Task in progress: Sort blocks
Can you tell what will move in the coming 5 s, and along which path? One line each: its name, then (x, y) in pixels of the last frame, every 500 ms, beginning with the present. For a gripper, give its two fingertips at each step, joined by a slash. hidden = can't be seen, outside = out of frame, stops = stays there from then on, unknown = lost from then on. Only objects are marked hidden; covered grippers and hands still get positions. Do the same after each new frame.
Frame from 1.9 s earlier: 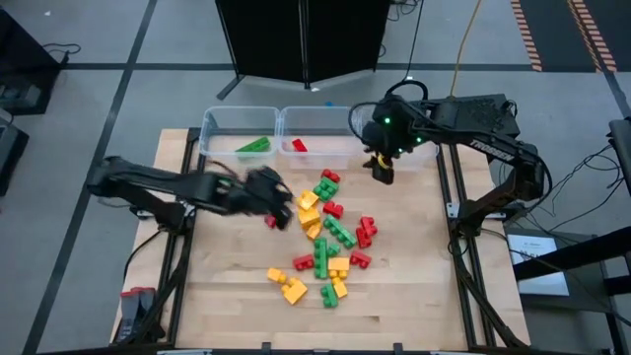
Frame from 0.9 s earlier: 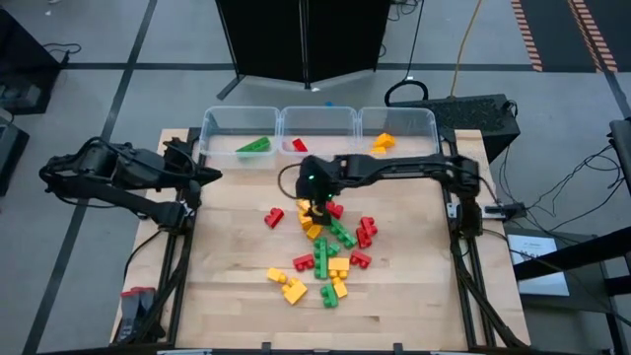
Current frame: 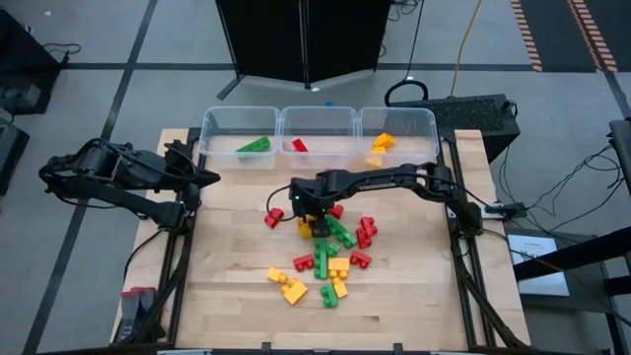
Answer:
yellow square block: (307, 223) (302, 223) (292, 177) (338, 125) (374, 105) (391, 122) (401, 144) (403, 153) stops
robot's right gripper: (311, 224)/(310, 211) (308, 222)/(308, 214) (293, 181)/(293, 171) (348, 124)/(351, 116) (384, 110)/(389, 102) (403, 135)/(408, 129) (404, 147)/(413, 135) (375, 119)/(384, 106) (311, 176)/(311, 157) (298, 197)/(294, 181) (308, 204)/(301, 189)

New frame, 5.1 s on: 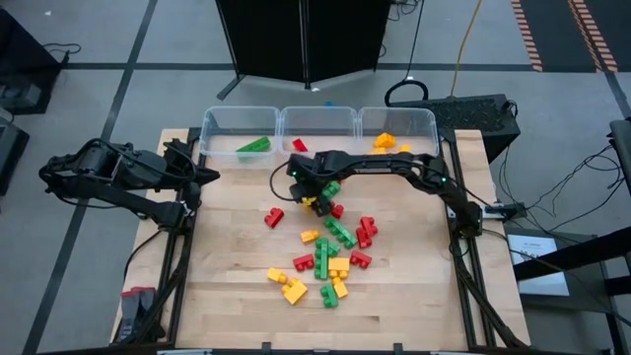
yellow curved block: (308, 198) (308, 198) (306, 200) hidden hidden (383, 133) (373, 146) stops
robot's right gripper: (309, 205)/(302, 191) (313, 200)/(309, 191) (302, 196)/(302, 196) (315, 153)/(315, 153) (372, 112)/(372, 111) (379, 131)/(379, 130) (379, 136)/(382, 127) (361, 153)/(361, 143) (339, 208)/(342, 199) (332, 230)/(338, 218) (333, 237)/(342, 223)

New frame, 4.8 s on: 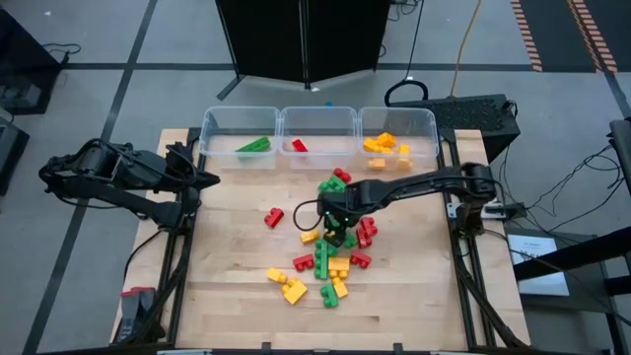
long green block: (339, 232) (340, 232) (336, 234) (293, 188) (264, 145) (246, 124) (254, 118) (246, 148) stops
robot's right gripper: (332, 234)/(341, 219) (337, 238)/(345, 227) (335, 238)/(340, 231) (290, 196)/(295, 188) (257, 145)/(263, 138) (243, 126)/(248, 120) (252, 124)/(257, 118) (249, 129)/(258, 118) (286, 121)/(292, 106) (341, 192)/(341, 177) (336, 245)/(333, 230)

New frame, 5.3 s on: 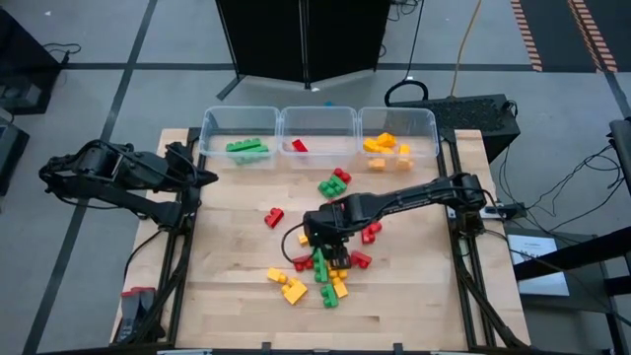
small green block: hidden hidden (330, 251) (330, 251) (330, 250) hidden hidden (281, 164) (254, 130) (251, 126) hidden
robot's right gripper: (328, 254)/(325, 239) (327, 258)/(326, 244) (329, 260)/(326, 238) (331, 260)/(330, 238) (330, 257)/(329, 239) (329, 250)/(329, 241) (324, 234)/(324, 225) (278, 164)/(281, 155) (250, 131)/(255, 123) (249, 127)/(254, 121) (252, 136)/(261, 127)

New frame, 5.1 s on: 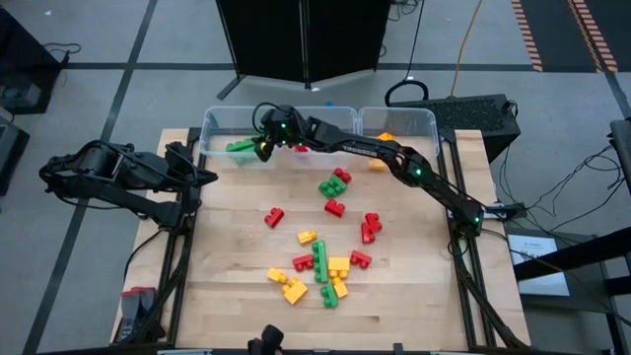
small red block: (334, 208) (334, 208) (334, 208) (334, 208) (341, 211) (352, 216) stops
robot's right gripper: (252, 137)/(260, 127) (297, 137)/(302, 123) (332, 192)/(337, 180) (323, 194)/(331, 184) (323, 202)/(331, 194) (324, 201)/(330, 196) (324, 201)/(325, 201) (308, 192)/(310, 186) (313, 206)/(313, 186) (317, 205)/(319, 185) (318, 202)/(320, 189)

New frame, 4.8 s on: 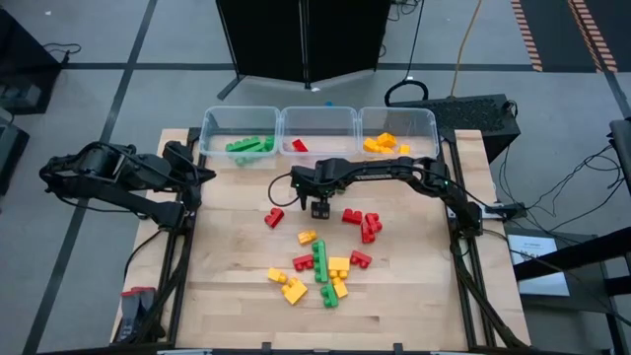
small green block: hidden (359, 188) (386, 195) (406, 200) stops
small green block: hidden hidden hidden (337, 200) (337, 200) (337, 201) (335, 201) hidden (269, 147) (266, 143) (262, 139)
robot's right gripper: (318, 204)/(320, 187) (318, 197)/(319, 193) (323, 201)/(323, 201) (327, 195)/(332, 189) (327, 204)/(340, 191) (331, 206)/(343, 194) (334, 205)/(339, 201) (323, 200)/(327, 196) (267, 149)/(272, 145) (261, 128)/(265, 125) (253, 132)/(257, 128)

